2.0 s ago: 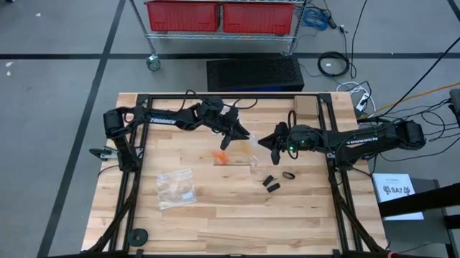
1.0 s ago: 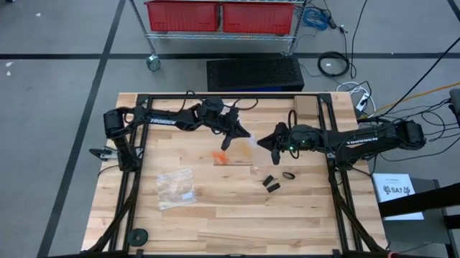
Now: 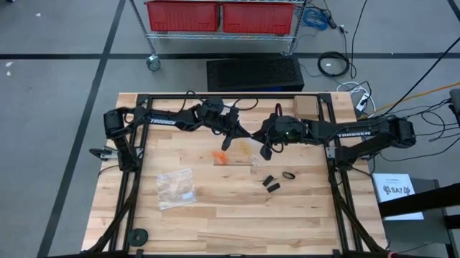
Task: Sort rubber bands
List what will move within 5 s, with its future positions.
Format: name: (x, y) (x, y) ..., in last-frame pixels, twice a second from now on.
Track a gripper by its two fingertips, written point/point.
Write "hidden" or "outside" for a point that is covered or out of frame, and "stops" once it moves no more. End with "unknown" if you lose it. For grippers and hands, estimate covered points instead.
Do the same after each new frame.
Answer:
clear zip bag with yellow rubber bands: (243, 149) (244, 150) (247, 152) (249, 154) (249, 155) (249, 155) (249, 154) (250, 155) (250, 156) (249, 155) (248, 153)
robot's left gripper: (250, 136)/(250, 136) (249, 132)/(249, 132) (248, 132)/(248, 133) (249, 136)/(249, 142) (254, 140)/(253, 146) (254, 144)/(254, 144) (254, 141)/(254, 141) (252, 139)/(252, 143) (253, 143)/(253, 145) (253, 142)/(253, 142) (252, 140)/(252, 140)
robot's right gripper: (252, 136)/(252, 136) (256, 139)/(256, 139) (259, 142)/(260, 142) (257, 145)/(257, 144) (257, 145)/(257, 144) (257, 145)/(257, 145) (258, 145)/(258, 145) (257, 145)/(257, 145) (257, 146)/(257, 146) (259, 146)/(259, 146) (266, 149)/(266, 149)

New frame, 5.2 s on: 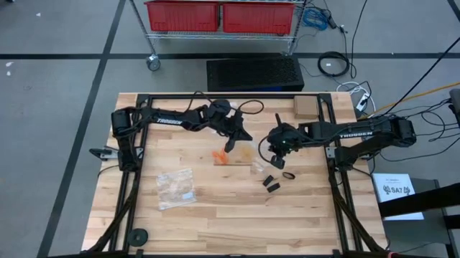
clear zip bag with yellow rubber bands: (247, 153) (247, 152) (247, 151) (247, 151) (254, 150) (267, 148) (281, 150) (298, 151) (303, 152) stops
robot's left gripper: (251, 138)/(251, 139) (250, 137)/(250, 137) (246, 132)/(246, 132) (247, 130)/(248, 134) (245, 123)/(246, 129) (243, 121)/(243, 126) (246, 120)/(246, 122) (235, 125)/(235, 126) (218, 124)/(218, 125) (213, 128)/(213, 129) (212, 129)/(212, 130)
robot's right gripper: (270, 150)/(270, 150) (277, 152)/(277, 152) (278, 152)/(280, 148) (263, 149)/(263, 148) (266, 154)/(266, 154) (286, 145)/(286, 145) (282, 151)/(282, 151) (306, 156)/(306, 156) (267, 146)/(267, 146) (239, 135)/(240, 129) (234, 129)/(235, 123)

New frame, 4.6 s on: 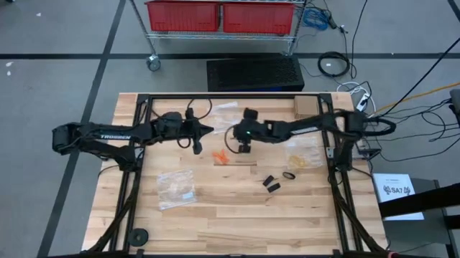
clear zip bag: (225, 118) (230, 120) (236, 122) (241, 125) (242, 129) stops
robot's left gripper: (213, 129)/(213, 130) (212, 129)/(212, 130) (212, 132)/(212, 133) (218, 126)/(219, 133) (223, 119)/(224, 127) (226, 127)/(227, 133) (227, 130)/(227, 130) (227, 130)/(227, 130) (227, 130)/(227, 130) (227, 129)/(227, 129) (226, 126)/(226, 126)
robot's right gripper: (235, 133)/(236, 127) (235, 128)/(235, 123) (245, 133)/(245, 133) (250, 126)/(250, 126) (251, 130)/(251, 130) (250, 130)/(250, 130) (251, 131)/(251, 131) (234, 130)/(234, 125) (228, 131)/(228, 126) (228, 129)/(228, 128) (239, 131)/(239, 131)

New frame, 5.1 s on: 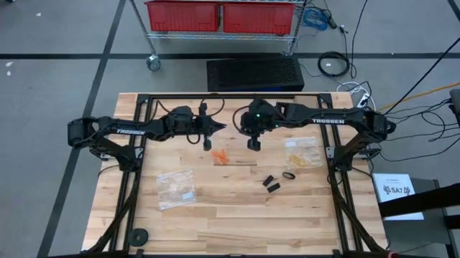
robot's right gripper: (241, 132)/(241, 131) (253, 137)/(253, 137) (254, 135)/(254, 131) (241, 126)/(241, 125) (239, 130)/(239, 130) (238, 132)/(238, 132) (236, 131)/(236, 131) (237, 132)/(237, 132) (232, 130)/(232, 130) (230, 133)/(230, 133) (226, 129)/(227, 126)

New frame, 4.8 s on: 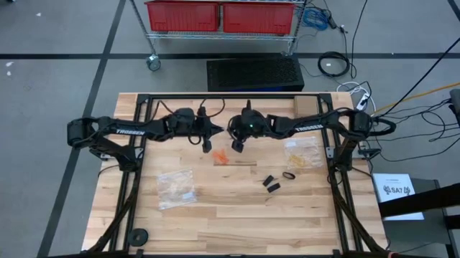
black rubber band: (288, 175) (288, 175) (288, 175) (288, 175) hidden hidden (249, 139) (243, 132) (237, 128) stops
robot's right gripper: (227, 129)/(227, 129) (225, 132)/(228, 124) (230, 136)/(232, 127) (267, 152)/(268, 143) (288, 181)/(291, 173) (286, 177)/(288, 172) (260, 163)/(260, 163) (242, 126)/(242, 126) (234, 131)/(234, 131) (236, 127)/(236, 125) (236, 128)/(236, 126)

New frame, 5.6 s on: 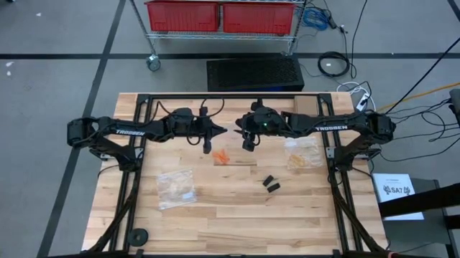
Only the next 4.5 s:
black rubber band: (239, 123) (238, 125) (237, 128) (239, 126) (238, 127) (236, 133) (236, 135) (236, 136) stops
robot's right gripper: (235, 130)/(237, 122) (237, 125)/(238, 124) (236, 128)/(236, 128) (238, 128)/(238, 128) (237, 126)/(237, 126) (234, 133)/(234, 133) (234, 140)/(234, 136) (246, 137)/(246, 130) (271, 170)/(271, 165) (270, 180)/(273, 174)

